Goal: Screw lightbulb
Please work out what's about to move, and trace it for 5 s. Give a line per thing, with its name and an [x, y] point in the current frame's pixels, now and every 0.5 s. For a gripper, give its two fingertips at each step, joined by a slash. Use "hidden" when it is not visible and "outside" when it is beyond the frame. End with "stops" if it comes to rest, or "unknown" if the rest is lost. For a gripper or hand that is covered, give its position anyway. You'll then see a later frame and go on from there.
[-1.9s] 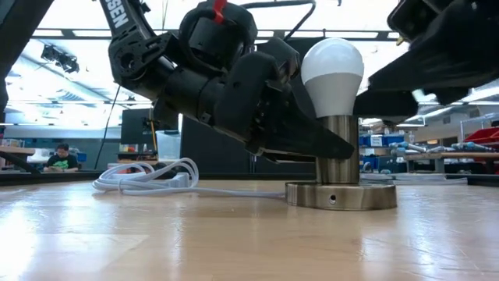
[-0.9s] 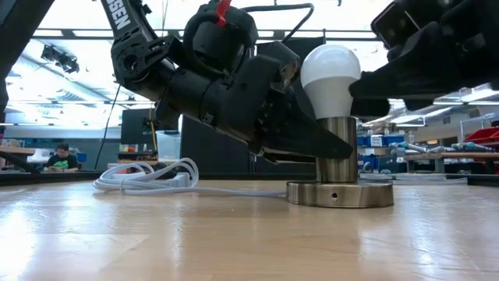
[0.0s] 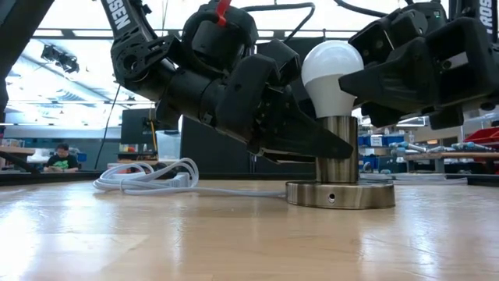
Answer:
white light bulb: [333, 76] [333, 75] [331, 75] [329, 76] [329, 78] [330, 80] [331, 82] [330, 82] [329, 79] [329, 84] [329, 85]
robot's right gripper: [340, 83]/[296, 105] [328, 95]/[303, 107] [328, 96]/[308, 110] [307, 107]/[302, 116] [294, 108]/[306, 116] [300, 96]/[313, 109] [344, 59]/[339, 90] [379, 90]/[358, 114] [371, 78]/[343, 111] [401, 54]/[362, 95] [365, 66]/[352, 104]

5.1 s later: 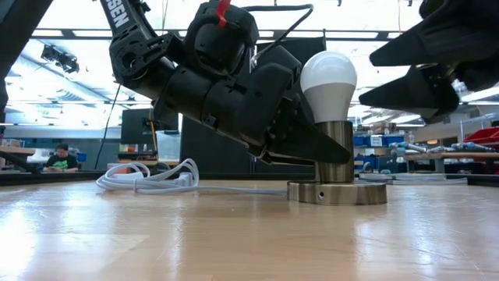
white light bulb: [329, 85] [330, 86] [298, 89] [281, 91] stops
brushed metal lamp base: [336, 167] [337, 167] [298, 167] [283, 167] stops
coiled white power cord: [157, 179] [156, 179] [141, 179] [135, 179] stops
robot's left gripper: [334, 172]/[342, 169] [326, 182]/[336, 180] [265, 178]/[263, 182] [230, 165]/[228, 166] [225, 130]/[232, 120] [227, 124]/[235, 108] [230, 138]/[232, 119] [273, 161]/[286, 158] [285, 173]/[298, 174] stops
robot's right gripper: [369, 62]/[358, 100] [369, 61]/[360, 100] [372, 74]/[362, 107] [371, 81]/[363, 112] [358, 80]/[356, 112] [358, 80]/[357, 112] [374, 79]/[368, 112] [389, 76]/[378, 111] [370, 91]/[365, 119] [336, 107]/[337, 125] [302, 125]/[306, 136]

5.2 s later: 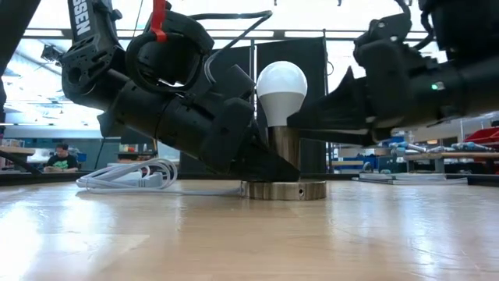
robot's right gripper: [287, 122]/[297, 132] [276, 117]/[288, 127] [314, 119]/[324, 130] [266, 108]/[279, 118] [261, 106]/[274, 116] [266, 114]/[274, 118] [272, 115]/[274, 121] [281, 114]/[270, 123] [279, 110]/[276, 126] [268, 111]/[287, 120] [319, 106]/[339, 118]

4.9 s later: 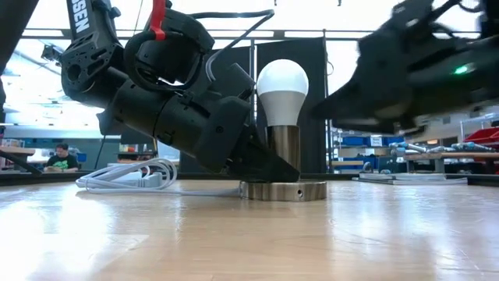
robot's right gripper: [306, 115]/[326, 124] [283, 120]/[300, 134] [266, 111]/[283, 125] [268, 113]/[282, 123] [273, 116]/[281, 121] [277, 114]/[269, 120] [287, 108]/[268, 122] [278, 92]/[282, 109] [257, 106]/[276, 116] [297, 106]/[317, 111] [277, 112]/[294, 121]

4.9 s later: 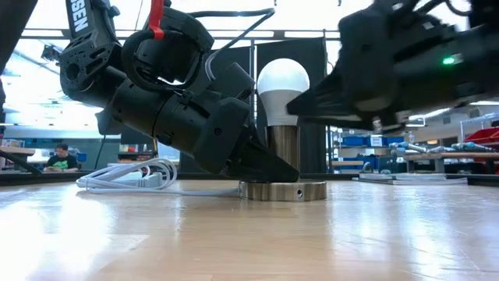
robot's right gripper: [288, 107]/[305, 116] [275, 124]/[293, 131] [296, 133]/[310, 143] [261, 120]/[278, 134] [258, 108]/[275, 121] [263, 115]/[272, 120] [263, 117]/[270, 123] [276, 107]/[263, 115] [275, 98]/[254, 115] [270, 101]/[279, 114] [276, 104]/[296, 116]

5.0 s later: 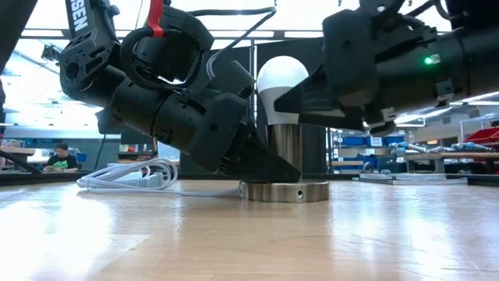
robot's right gripper: [276, 104]/[296, 116] [267, 114]/[287, 124] [271, 116]/[283, 121] [267, 117]/[273, 121] [280, 107]/[267, 114] [280, 95]/[262, 111] [273, 91]/[280, 105] [258, 105]/[275, 118] [267, 117]/[276, 122] [281, 106]/[269, 115] [277, 105]/[271, 119]

